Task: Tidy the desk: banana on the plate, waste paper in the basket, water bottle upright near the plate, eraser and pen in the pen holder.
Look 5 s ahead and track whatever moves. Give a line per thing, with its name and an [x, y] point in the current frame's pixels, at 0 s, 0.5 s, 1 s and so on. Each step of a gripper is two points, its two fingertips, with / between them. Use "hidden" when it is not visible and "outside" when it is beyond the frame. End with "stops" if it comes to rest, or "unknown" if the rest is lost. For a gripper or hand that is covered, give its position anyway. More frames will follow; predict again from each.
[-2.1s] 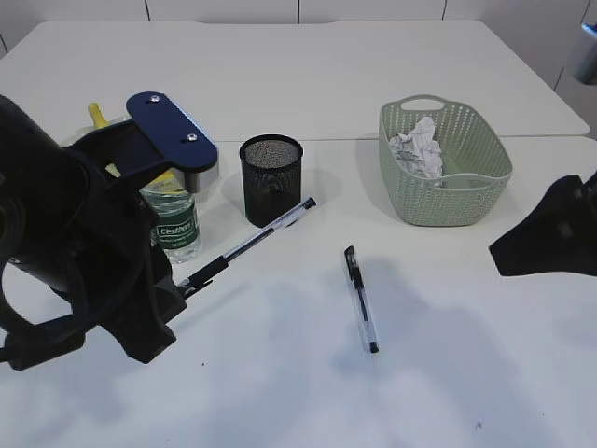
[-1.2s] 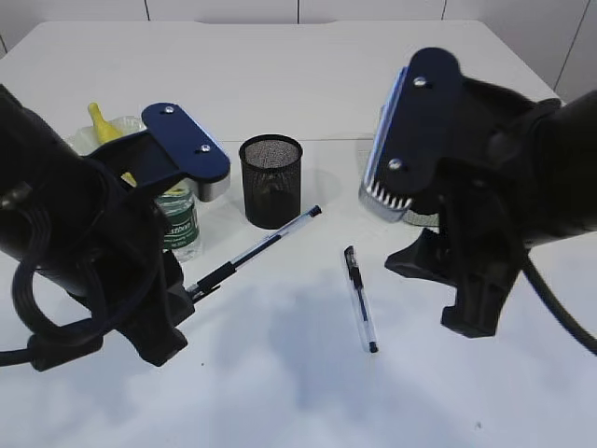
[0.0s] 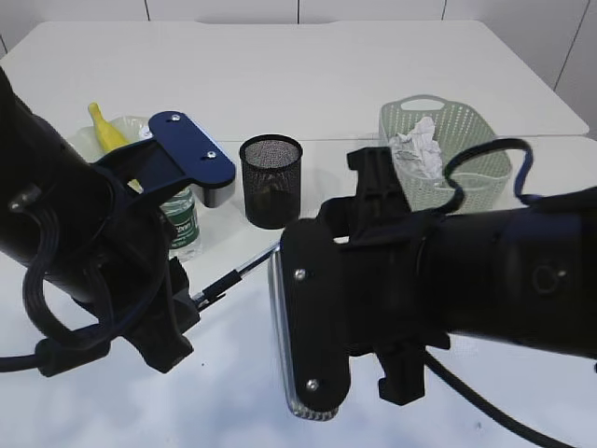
clear pen with black cap: [255, 261] [252, 267] [246, 291] [241, 315] [241, 326] [244, 325] [247, 323] [250, 322] [251, 321] [254, 318] [260, 301]
robot's left gripper: [187, 312]/[191, 317] [187, 315]/[190, 320] [191, 338]/[195, 343] [183, 364]/[186, 370] [185, 367]/[189, 373] [193, 364]/[197, 370] [195, 362]/[199, 368] [196, 362]/[199, 368] [189, 350]/[207, 382] [196, 329]/[225, 373] [140, 262]/[174, 294]
robot's right gripper: [317, 294]/[308, 235] [286, 312]/[273, 254] [281, 322]/[261, 268] [280, 322]/[258, 271] [275, 315]/[262, 286] [261, 318]/[250, 294] [258, 316]/[249, 296] [255, 309]/[251, 302] [255, 309]/[251, 302] [259, 307]/[256, 300] [262, 305]/[259, 298]

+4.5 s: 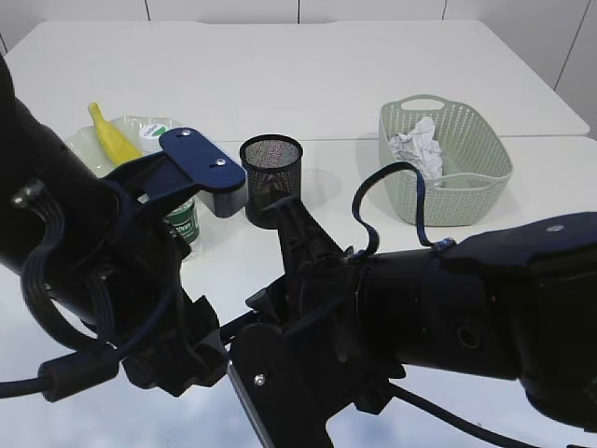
clear pen with black cap: [254, 318] [260, 301] [266, 283] [310, 190] [337, 136] [322, 113] [295, 95] [267, 78] [264, 86] [266, 96] [267, 102]
robot's left gripper: [196, 328]/[226, 372] [137, 261]/[171, 293] [114, 260]/[150, 290] [102, 246]/[141, 273] [34, 255]/[78, 267] outside outside stops
robot's right gripper: [259, 307]/[256, 300] [262, 305]/[259, 298] [287, 280]/[286, 273] [313, 194]/[314, 188] [345, 150]/[348, 144] [317, 92]/[320, 88] [276, 74]/[280, 71] [257, 72]/[261, 70] [260, 101]/[264, 100] [256, 90]/[260, 90] [261, 103]/[265, 103]

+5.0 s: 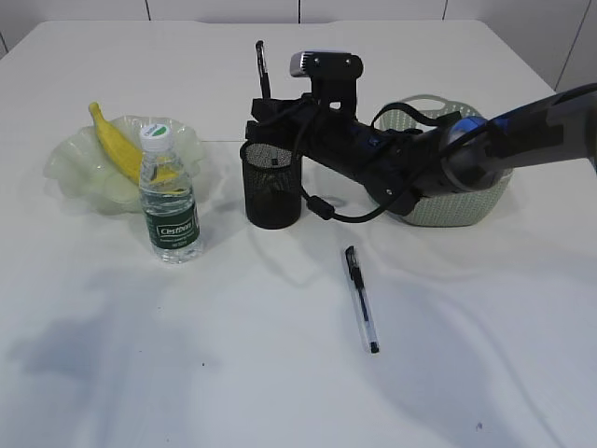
clear pen with black cap: [267, 103] [269, 109] [272, 115] [274, 121] [273, 126] [270, 132] stops
robot's right gripper: [262, 106]/[266, 105] [267, 112]/[270, 112] [272, 112]/[276, 112] [270, 121]/[274, 121] [270, 127]/[275, 127] [264, 136]/[269, 135] stops

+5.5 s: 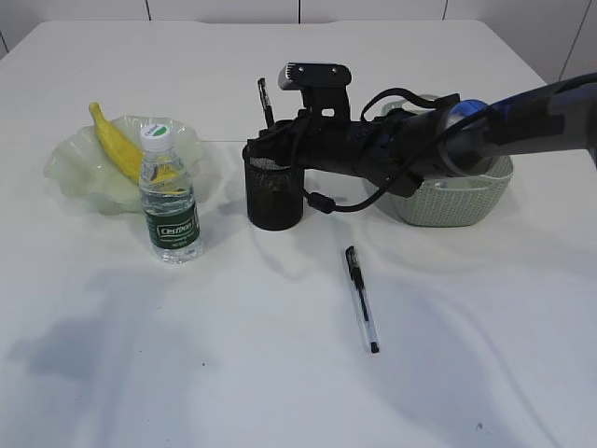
clear pen with black cap: [272, 136] [269, 142] [265, 156] [271, 168] stops
robot's right gripper: [266, 140]/[274, 139] [266, 141]/[274, 140] [263, 141]/[276, 140] [262, 141]/[277, 139] [279, 106]/[295, 104] [319, 62]/[339, 59] [333, 125]/[351, 114] [362, 202]/[378, 189] [404, 287]/[422, 281] [369, 263]/[394, 265] [344, 269]/[369, 267]

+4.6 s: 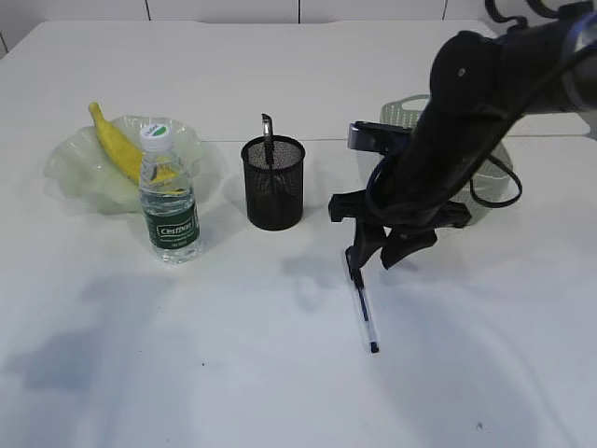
robot's right gripper: [359, 261]/[384, 261] [344, 274]/[369, 272] [351, 272]/[376, 270] [350, 277]/[374, 275] [347, 279]/[372, 277] [349, 278]/[374, 276] [349, 278]/[374, 276] [346, 279]/[370, 277] [348, 280]/[373, 277] [352, 279]/[370, 277] [359, 277]/[362, 277]

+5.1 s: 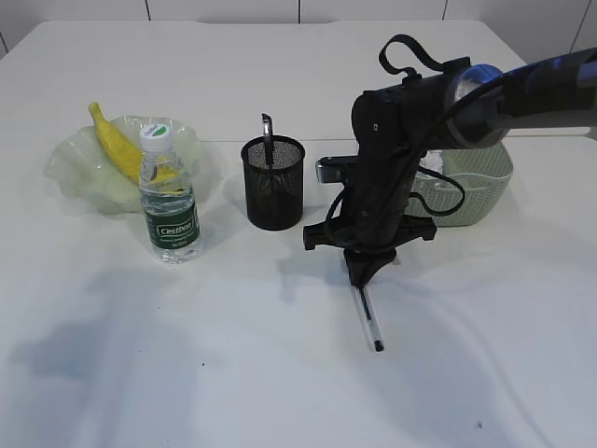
clear pen with black cap: [365, 298] [367, 293] [382, 292] [365, 223] [349, 154] [322, 88] [294, 82] [279, 95] [275, 116] [271, 143] [269, 165]
robot's right gripper: [359, 277]/[362, 276] [360, 273]/[364, 273] [374, 268]/[377, 267] [388, 256]/[392, 255] [354, 152]/[358, 151] [328, 72]/[332, 72] [299, 65]/[302, 64] [284, 82]/[287, 81] [280, 106]/[282, 105] [275, 124]/[277, 124] [264, 138]/[266, 138]

